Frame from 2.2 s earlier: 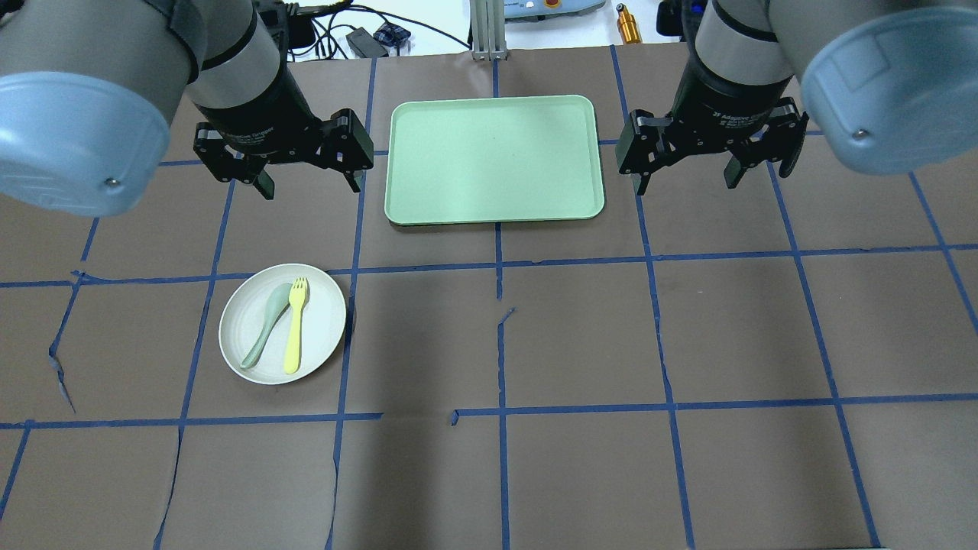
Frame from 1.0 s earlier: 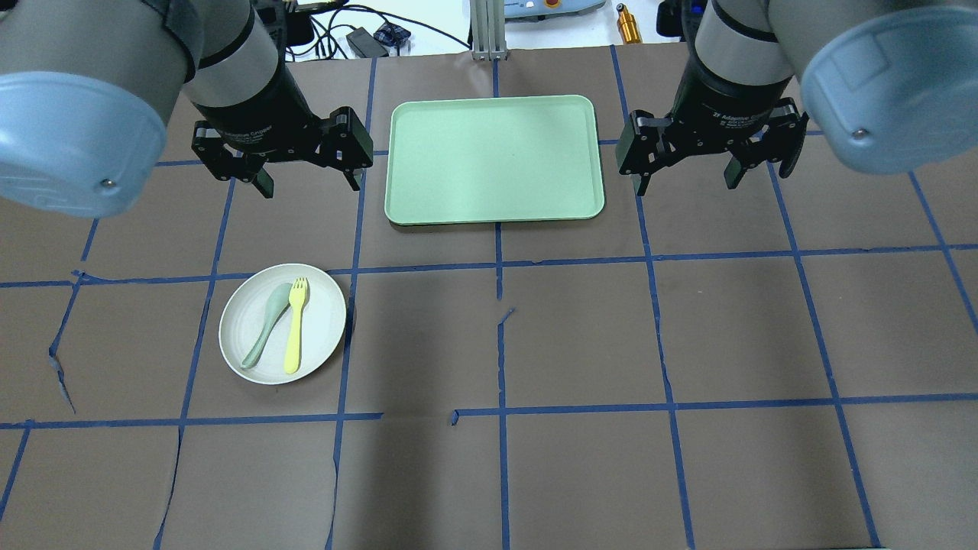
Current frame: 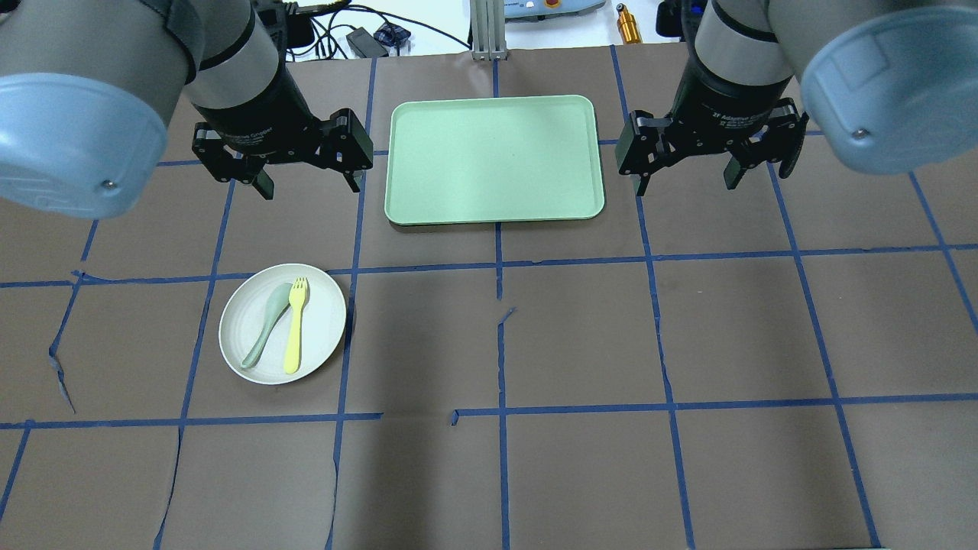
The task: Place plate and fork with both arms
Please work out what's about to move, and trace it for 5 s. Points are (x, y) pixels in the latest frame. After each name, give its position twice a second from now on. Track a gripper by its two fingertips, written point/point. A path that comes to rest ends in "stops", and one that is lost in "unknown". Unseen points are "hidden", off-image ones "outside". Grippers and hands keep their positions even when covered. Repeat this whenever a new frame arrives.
white round plate: (283, 324) (283, 324) (283, 324) (283, 324) (283, 324) (282, 324) (283, 321) (290, 304) (316, 262) (384, 204) (452, 162)
yellow plastic fork: (295, 324) (295, 324) (295, 324) (295, 324) (295, 324) (294, 324) (295, 319) (303, 301) (328, 262) (393, 207) (458, 167)
pale green spoon: (267, 324) (267, 324) (267, 324) (267, 324) (267, 324) (267, 324) (266, 323) (273, 309) (299, 269) (365, 211) (432, 168)
robot's left gripper: (275, 192)/(354, 184) (264, 194)/(342, 186) (189, 230)/(254, 219) (199, 284)/(248, 274) (217, 307)/(255, 300) (215, 317)/(242, 314) (225, 324)/(237, 322) (231, 321)/(235, 321) (255, 271)/(257, 270) (329, 202)/(331, 202) (401, 161)/(403, 161)

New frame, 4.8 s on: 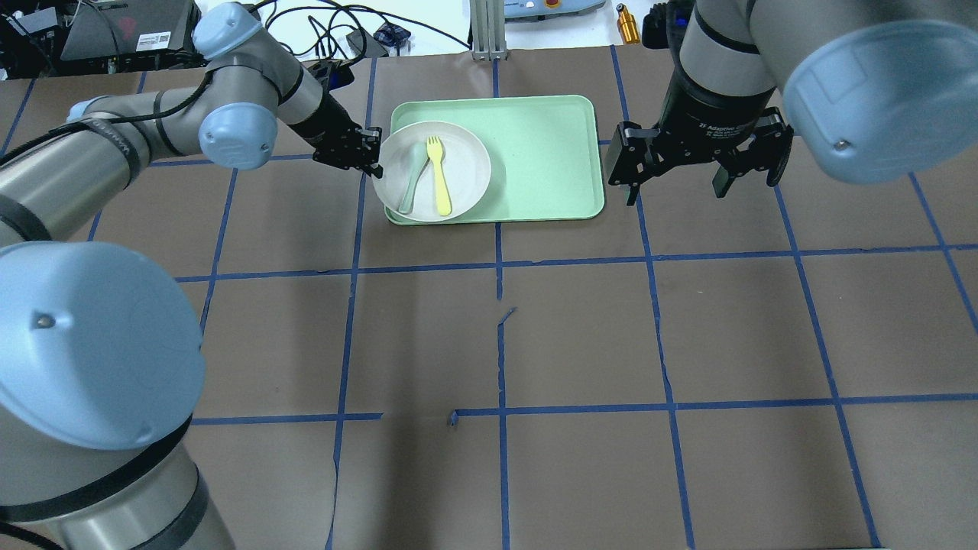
white round plate: (432, 171) (469, 155) stops
yellow plastic fork: (440, 176) (475, 159) stops
pale green spoon: (413, 177) (451, 161) stops
robot's left gripper: (374, 174)/(377, 173) (416, 157)/(417, 157) (407, 160)/(418, 158) (330, 158)/(380, 155) (275, 175)/(343, 170) (278, 213)/(354, 216) (281, 230)/(357, 234) stops
robot's right gripper: (633, 197)/(715, 190) (627, 199)/(709, 191) (627, 198)/(708, 190) (627, 198)/(708, 190) (628, 198)/(709, 190) (627, 197)/(708, 189) (586, 157)/(659, 151) (503, 102)/(561, 101) (483, 131)/(528, 128) (467, 156)/(509, 152) (464, 169)/(499, 166)

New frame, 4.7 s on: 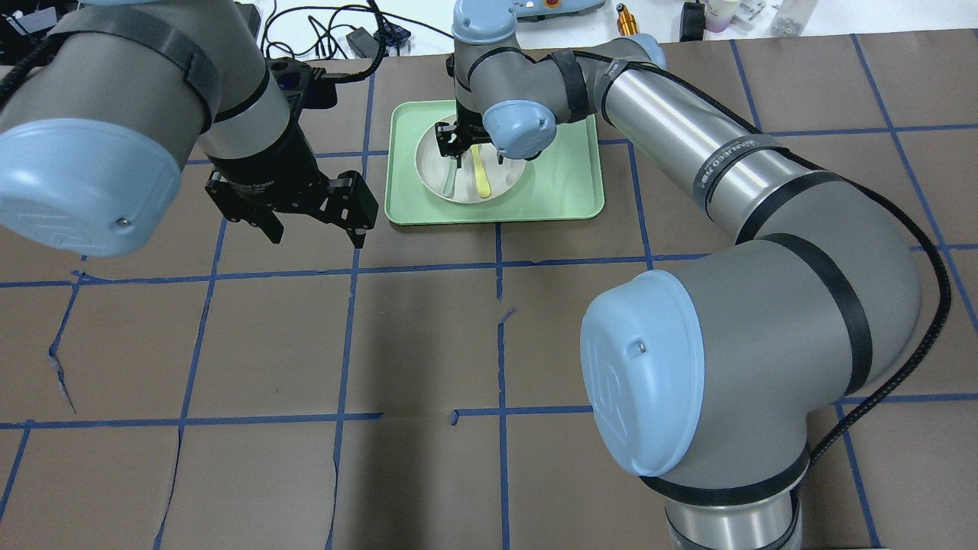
yellow plastic fork: (477, 162) (477, 162) (477, 162) (478, 157) (504, 141) (546, 144) (556, 163) stops
robot's right gripper: (465, 161)/(503, 157) (468, 171)/(495, 168) (475, 174)/(492, 172) (478, 170)/(490, 169) (498, 140)/(510, 139) (547, 154)/(559, 153) (557, 174)/(572, 173) (574, 141)/(630, 137) (646, 135)/(721, 125) (659, 184)/(736, 173) (659, 189)/(737, 178)

